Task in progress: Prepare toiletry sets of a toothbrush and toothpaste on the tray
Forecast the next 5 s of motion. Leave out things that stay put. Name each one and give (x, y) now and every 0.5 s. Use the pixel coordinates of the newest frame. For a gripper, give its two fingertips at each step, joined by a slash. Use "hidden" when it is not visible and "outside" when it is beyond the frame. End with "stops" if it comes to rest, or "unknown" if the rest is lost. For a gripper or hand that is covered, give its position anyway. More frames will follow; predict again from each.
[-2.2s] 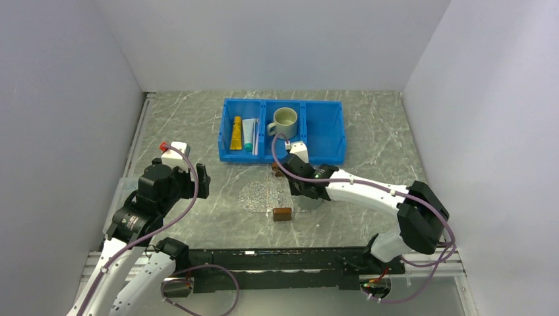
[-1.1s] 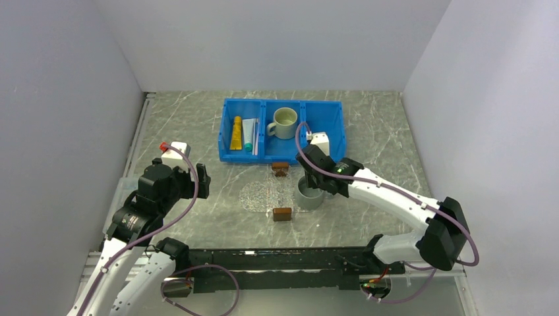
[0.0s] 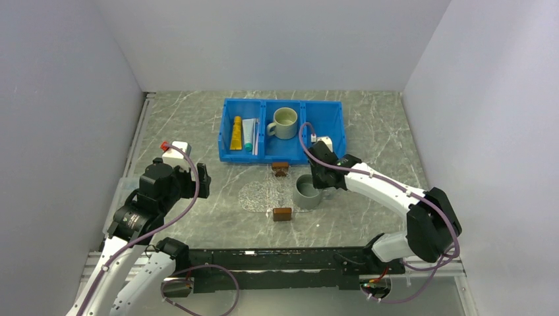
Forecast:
robot's left gripper: (182, 174)/(210, 178) (182, 174)/(210, 178) (182, 174)/(209, 178) (182, 174)/(210, 178) (182, 174)/(210, 178) (182, 174)/(209, 178) (187, 175)/(214, 179) (208, 157)/(232, 162) (244, 127)/(267, 131) (267, 113)/(288, 115) (271, 118)/(289, 118)
robot's right gripper: (318, 183)/(321, 182) (318, 183)/(320, 182) (320, 184)/(321, 183) (321, 185)/(322, 185) (320, 185)/(322, 185) (317, 184)/(323, 183) (313, 171)/(323, 170) (316, 165)/(328, 163) (328, 176)/(339, 175) (328, 184)/(338, 183) (325, 188)/(334, 187)

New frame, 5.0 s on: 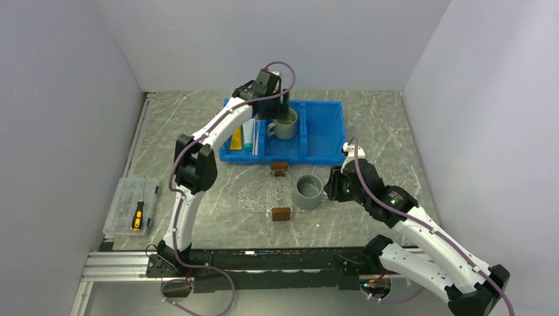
light green mug: (284, 123) (284, 123) (284, 123) (284, 123) (284, 123) (284, 125) (284, 129) (285, 133) (283, 139) (280, 143) (281, 135)
robot's left gripper: (271, 118)/(289, 118) (271, 114)/(288, 114) (272, 116)/(287, 116) (273, 117)/(284, 117) (274, 118)/(283, 118) (274, 122)/(279, 123) (275, 125)/(278, 125) (275, 128)/(277, 128) (272, 134)/(274, 134) (270, 138)/(272, 138) (270, 130)/(272, 130)

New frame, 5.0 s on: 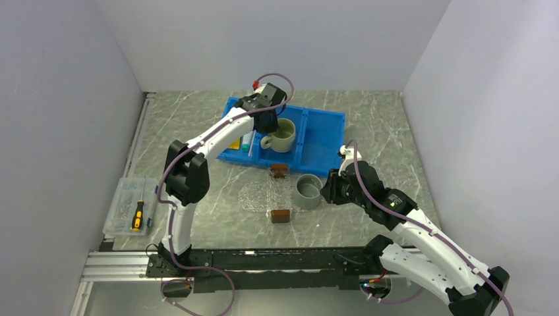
light green mug: (280, 135) (280, 125) (265, 132) (243, 165) (240, 186) (244, 188) (247, 192) stops
robot's left gripper: (270, 131)/(272, 130) (268, 117)/(270, 117) (249, 126)/(251, 125) (225, 165)/(227, 165) (225, 182)/(227, 181) (232, 184)/(234, 183) (236, 185)/(237, 185) (238, 186)/(240, 186) (239, 186)/(241, 186) (238, 185)/(243, 185) (235, 170)/(248, 170)

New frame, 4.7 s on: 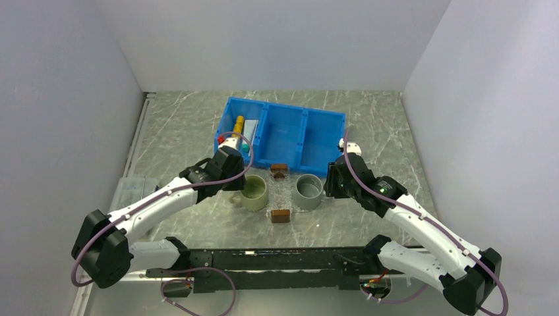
robot's left gripper: (237, 182)/(245, 182) (229, 157)/(245, 157) (211, 151)/(232, 151) (205, 164)/(232, 165) (203, 165)/(230, 166) (204, 166)/(231, 166) (209, 166)/(235, 166) (222, 140)/(248, 140) (236, 130)/(259, 129) (236, 136)/(253, 133) (237, 143)/(253, 141)
robot's right gripper: (325, 187)/(334, 186) (324, 175)/(334, 175) (326, 160)/(335, 160) (339, 165)/(343, 165) (341, 165)/(341, 165) (343, 160)/(343, 160) (343, 147)/(344, 147) (342, 133)/(343, 134) (336, 149)/(337, 150) (332, 153)/(333, 153) (331, 153)/(332, 153)

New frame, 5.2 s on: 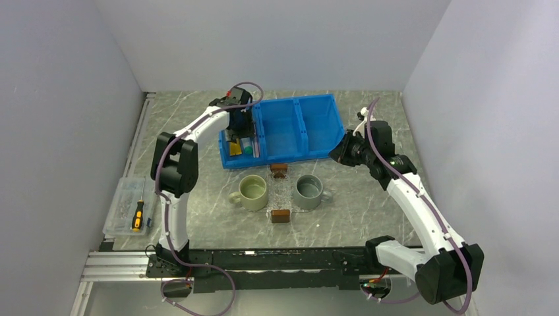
white toothpaste tube with green cap: (245, 137) (245, 137) (245, 136) (241, 129) (240, 122) (243, 151) (251, 187) (261, 207) stops
robot's left gripper: (236, 142)/(251, 139) (240, 142)/(252, 139) (246, 142)/(249, 141) (241, 134)/(244, 134) (239, 127)/(241, 126) (237, 158)/(240, 159) (244, 195)/(246, 197) (251, 214)/(253, 216) (252, 215)/(253, 218) (251, 215)/(253, 218) (249, 210)/(255, 221)
robot's right gripper: (330, 154)/(331, 154) (328, 155)/(329, 155) (328, 155)/(329, 155) (327, 154)/(328, 155) (310, 153)/(312, 153) (295, 151)/(298, 150) (282, 165)/(288, 163) (275, 190)/(283, 190) (269, 198)/(277, 200) (267, 200)/(270, 201) (267, 201)/(267, 202)

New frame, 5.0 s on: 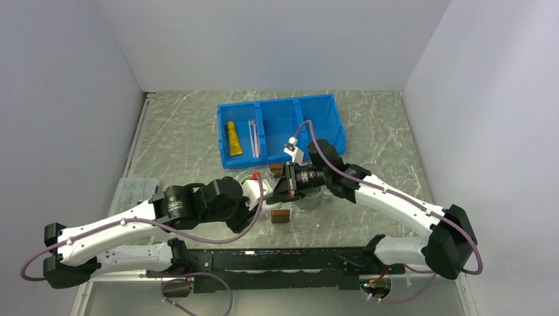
white toothpaste tube with green cap: (261, 208) (264, 203) (273, 173) (288, 163) (285, 163) (281, 164) (280, 166) (280, 170) (280, 175) stops
robot's left gripper: (249, 210)/(255, 221) (243, 196)/(256, 219) (223, 181)/(245, 202) (205, 176)/(231, 193) (189, 174)/(218, 184) stops
robot's right gripper: (267, 201)/(267, 201) (268, 195)/(269, 195) (284, 162)/(284, 162) (292, 157)/(292, 157) (284, 159)/(285, 159) (281, 158)/(281, 158) (280, 162)/(281, 162) (280, 165)/(280, 165) (279, 167)/(280, 167) (278, 167)/(280, 167) (275, 167)/(282, 163)

